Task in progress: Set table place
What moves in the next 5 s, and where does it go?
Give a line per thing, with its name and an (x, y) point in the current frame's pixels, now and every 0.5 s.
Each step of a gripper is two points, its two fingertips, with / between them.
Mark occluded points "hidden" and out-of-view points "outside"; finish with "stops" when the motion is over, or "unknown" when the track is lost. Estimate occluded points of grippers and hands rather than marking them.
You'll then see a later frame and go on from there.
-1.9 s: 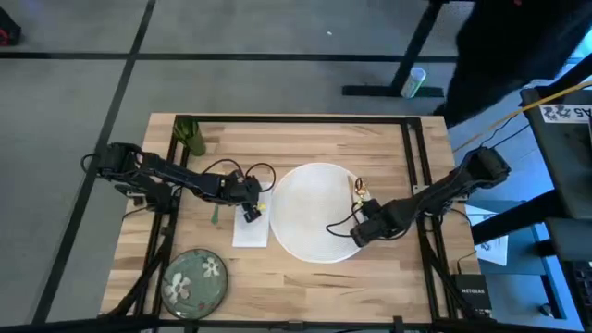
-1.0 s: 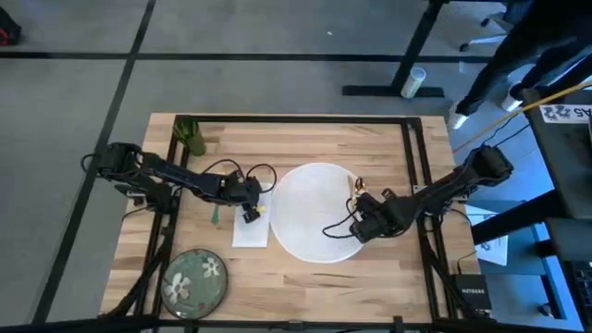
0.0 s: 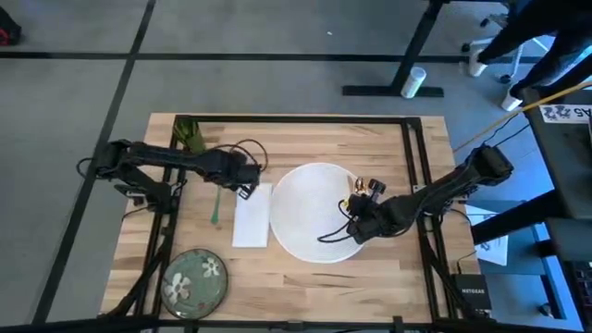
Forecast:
gold fork with green handle: (218, 195) (218, 195) (218, 195) (223, 198) (230, 200) (238, 208) (246, 215) stops
left gripper: (252, 188)/(241, 192) (229, 187)/(218, 193) (223, 189)/(214, 192) (228, 191)/(221, 193) (234, 193)/(230, 194) (242, 198)/(238, 199) (249, 205)/(245, 205) stops

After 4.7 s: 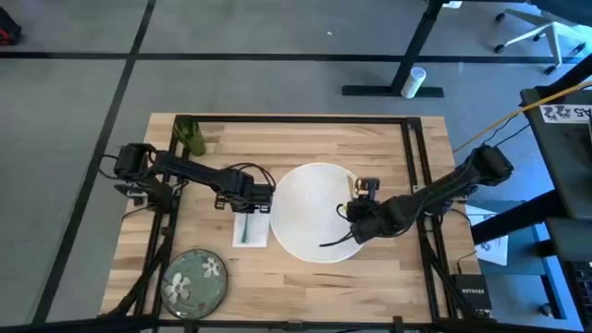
green plate with white flowers: (194, 284) (194, 284) (194, 284) (194, 284) (194, 284) (194, 284) (194, 284) (194, 284) (195, 284) (197, 292) (221, 291)
left gripper: (251, 204)/(246, 204) (253, 205)/(245, 205) (256, 205)/(245, 206) (261, 212)/(248, 215) (261, 222)/(246, 225) (247, 235)/(230, 234) (235, 251)/(217, 246) (228, 259)/(211, 253) (226, 260)/(211, 257) (228, 262)/(216, 261) (241, 254)/(231, 258)

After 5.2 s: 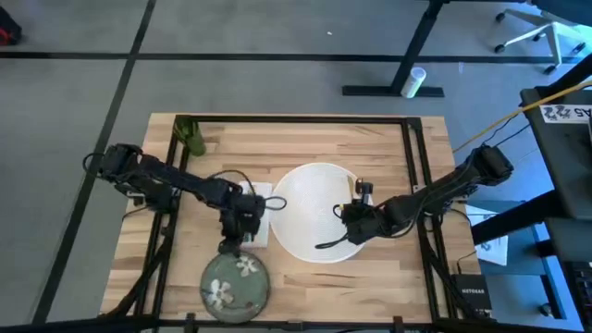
green plate with white flowers: (235, 287) (283, 253) (307, 221) (314, 215) (316, 206) stops
left gripper: (248, 248)/(240, 253) (277, 216)/(270, 223) (293, 189)/(287, 197) (302, 183)/(296, 191) (306, 176)/(300, 184) (308, 171)/(302, 179) (309, 171)/(302, 179) (309, 172)/(300, 181) (308, 173)/(297, 182) (297, 195)/(282, 194) (292, 209)/(279, 207)
right gripper: (343, 208)/(356, 203) (351, 208)/(360, 201) (363, 207)/(365, 197) stops

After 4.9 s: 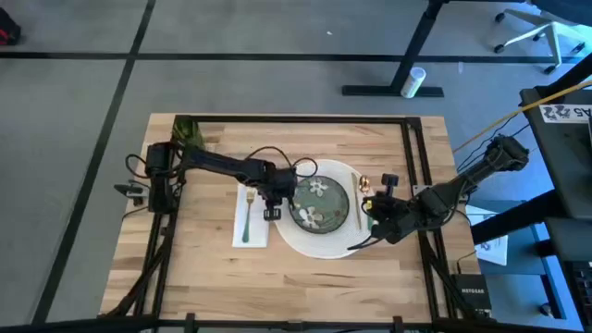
green plate with white flowers: (319, 204) (315, 206) (314, 207) (314, 207) (313, 208) (311, 208) stops
left gripper: (293, 207)/(279, 205) (290, 217)/(278, 215) (289, 220)/(277, 217) (289, 220)/(277, 217) (287, 219)/(276, 217) (285, 218)/(276, 216) (285, 220)/(275, 218) (285, 220)/(274, 218) (280, 209)/(269, 208) (271, 183)/(255, 184) (261, 158)/(242, 160)
right gripper: (364, 208)/(366, 198) (364, 208)/(365, 198) (357, 208)/(363, 200) (354, 205)/(361, 202) (354, 206)/(360, 202) (353, 206)/(360, 202) (353, 210)/(360, 206) stops

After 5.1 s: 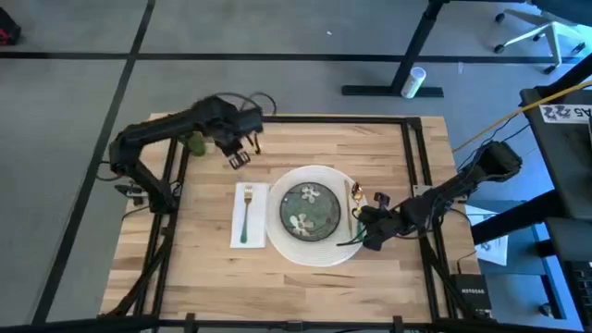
green drinking glass: (190, 136) (190, 136) (190, 136) (190, 136) (191, 136) (205, 134) (237, 132) (269, 132) (279, 140) (278, 147) (277, 151)
left gripper: (259, 153)/(240, 155) (253, 138)/(228, 143) (248, 128)/(220, 137) (233, 132)/(202, 135) (229, 137)/(197, 138) (241, 151)/(208, 146) (270, 149)/(238, 144) (297, 151)/(265, 146) (304, 159)/(273, 152) (301, 165)/(271, 156) (300, 169)/(269, 159)
right gripper: (353, 212)/(360, 208) (351, 214)/(360, 209) (349, 211)/(359, 204) (349, 211)/(359, 204) (349, 211)/(359, 204) (352, 210)/(361, 203) (365, 206)/(369, 199) (377, 201)/(376, 194) stops

